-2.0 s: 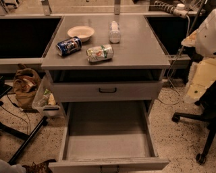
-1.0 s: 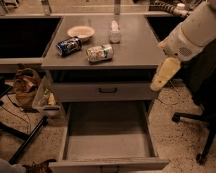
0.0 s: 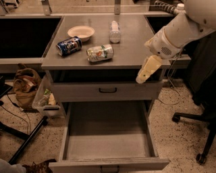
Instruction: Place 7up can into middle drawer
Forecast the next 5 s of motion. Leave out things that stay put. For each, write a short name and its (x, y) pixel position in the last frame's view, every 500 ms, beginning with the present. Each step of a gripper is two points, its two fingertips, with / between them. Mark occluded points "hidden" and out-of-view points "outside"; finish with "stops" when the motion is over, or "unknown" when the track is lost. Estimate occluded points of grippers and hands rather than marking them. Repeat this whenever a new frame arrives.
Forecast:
robot gripper: (139, 81)/(145, 45) (131, 72)/(136, 38) (122, 63)/(127, 31) (114, 56)/(118, 26) (109, 57)/(113, 28) (106, 58)/(109, 30) (103, 60)/(107, 33) (101, 61)/(104, 37) (100, 59)/(102, 45) (102, 57)/(103, 46) (105, 55)/(106, 44)

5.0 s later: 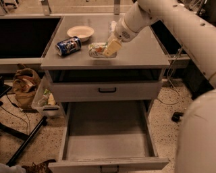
white and green 7up can: (103, 50) (100, 66) (98, 82) (97, 86) (92, 98) (90, 106) (89, 110) (93, 118) (95, 122) (96, 124) (96, 124)
robot gripper: (105, 55)/(106, 44) (102, 72)/(104, 58) (98, 89)/(103, 73) (97, 92)/(101, 77) (93, 104)/(98, 89) (90, 112)/(96, 97) (89, 116)/(96, 102) (93, 124)/(99, 111) (94, 128)/(101, 116) (94, 130)/(102, 119) (95, 131)/(103, 120)

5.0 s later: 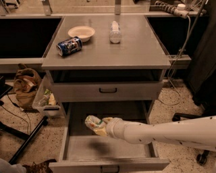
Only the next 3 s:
white and green 7up can: (96, 124) (98, 131) (100, 135) (101, 137) (101, 138) (101, 138) (103, 136)
robot gripper: (95, 131)/(103, 120) (97, 136)/(104, 125) (99, 140)/(106, 130) (99, 142)/(106, 133) (100, 143)/(106, 134) (100, 143)/(107, 133) (101, 143)/(109, 131)

